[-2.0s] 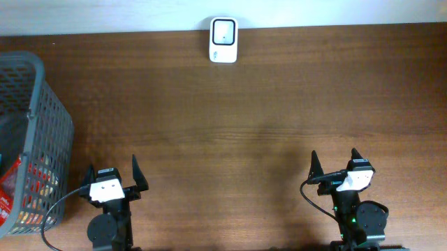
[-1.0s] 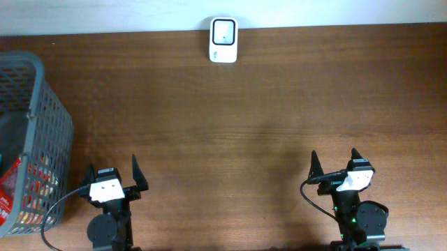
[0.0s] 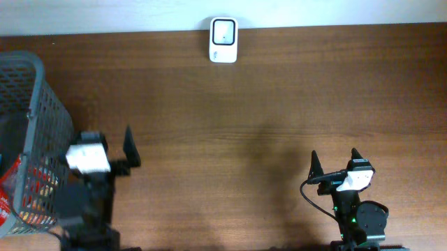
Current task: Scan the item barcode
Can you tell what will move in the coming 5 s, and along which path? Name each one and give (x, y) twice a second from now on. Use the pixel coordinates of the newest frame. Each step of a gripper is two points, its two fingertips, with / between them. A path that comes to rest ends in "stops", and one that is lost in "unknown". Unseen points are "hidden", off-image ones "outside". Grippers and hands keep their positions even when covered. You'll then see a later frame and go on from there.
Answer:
red snack bag: (13, 190) hidden hidden hidden (13, 184) (11, 183) (1, 158) (14, 60) (154, 99) (214, 118) (217, 120)
left gripper: (75, 134)/(128, 126) (102, 48)/(106, 85) (68, 62)/(72, 85) (27, 117)/(32, 115) (2, 156)/(10, 138) (4, 171)/(15, 153) (0, 162)/(0, 150) (15, 61)/(18, 46) (156, 97)/(166, 91) (202, 61)/(208, 76) (143, 49)/(146, 65)

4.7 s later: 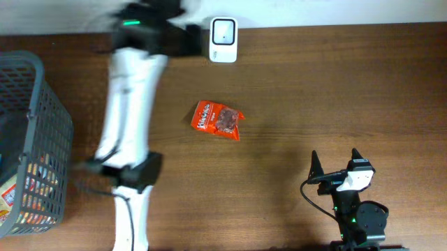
left gripper: (196, 27)/(197, 54) (107, 65)/(112, 72) (19, 103)/(27, 91) (1, 123)/(12, 110) (1, 138)/(14, 131) (1, 149)/(15, 145) (1, 154)/(11, 149) (0, 157)/(7, 154) (0, 159)/(7, 156) outside (122, 40)/(127, 73)

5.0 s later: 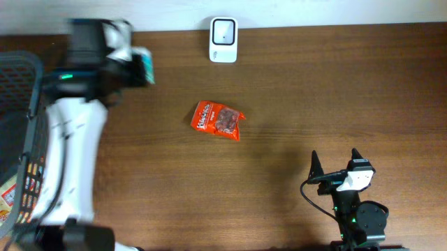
teal tissue pack: (142, 66) (161, 98) (177, 128) stops
yellow snack bag: (25, 190) (25, 190) (25, 190) (25, 190) (25, 190) (25, 189) (24, 188) (14, 185) hidden hidden (167, 83)
left gripper: (138, 53)/(142, 84) (161, 48)/(163, 77) (170, 48)/(170, 72) (2, 113)/(12, 94) (6, 171)/(23, 153) (12, 187)/(31, 169) (18, 187)/(31, 175) (11, 181)/(20, 172) outside outside (173, 71)/(176, 91)

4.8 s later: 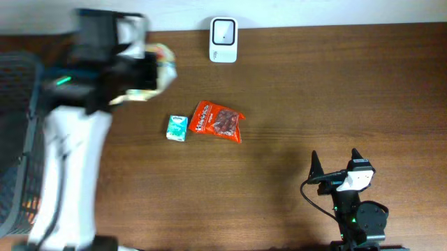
yellow snack bag: (145, 75) (191, 94) (237, 112) (274, 127) stops
left gripper: (154, 57)/(154, 85) (196, 86)/(201, 99) (237, 115)/(248, 112) (238, 124)/(252, 113) (73, 51)/(80, 64) (10, 141)/(22, 134) (15, 187)/(35, 167) (18, 195)/(38, 174) (17, 208)/(32, 192) (16, 209)/(27, 195) (10, 204)/(18, 190)

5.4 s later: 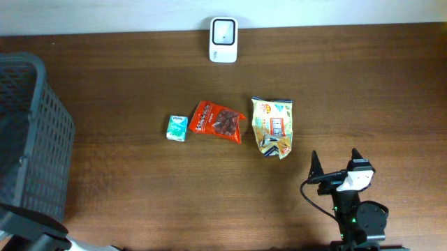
orange tissue pack: hidden (39, 63) (129, 107) (177, 127) stops
left gripper: outside (34, 45)/(31, 73) (123, 98)/(133, 106) (175, 123)/(193, 119) (175, 125)/(194, 121) (169, 44)/(171, 73) (136, 46)/(142, 76) (122, 48)/(130, 77) stops
right gripper: (314, 151)/(353, 148) (314, 151)/(353, 148) (314, 151)/(353, 148) (314, 151)/(353, 148) (314, 151)/(353, 148) (314, 151)/(353, 148) (305, 154)/(343, 146) (297, 144)/(327, 131) (285, 118)/(288, 109) (272, 135)/(294, 133) (264, 141)/(299, 142)

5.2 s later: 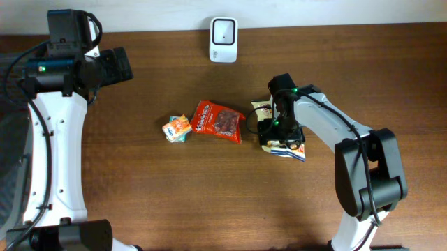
yellow snack bag: (279, 129) (281, 130) (282, 130) (283, 129) (281, 129) (282, 127) (286, 126) (292, 127) (269, 137) (257, 143) (281, 136)
right gripper: (263, 141)/(300, 142) (273, 117)/(300, 127) (267, 124)/(300, 136) (255, 128)/(288, 133) (244, 136)/(262, 127) (248, 138)/(267, 124) (256, 137)/(273, 127) (267, 131)/(281, 131) (260, 128)/(269, 125) (263, 123)/(267, 117) (295, 109)/(293, 104)

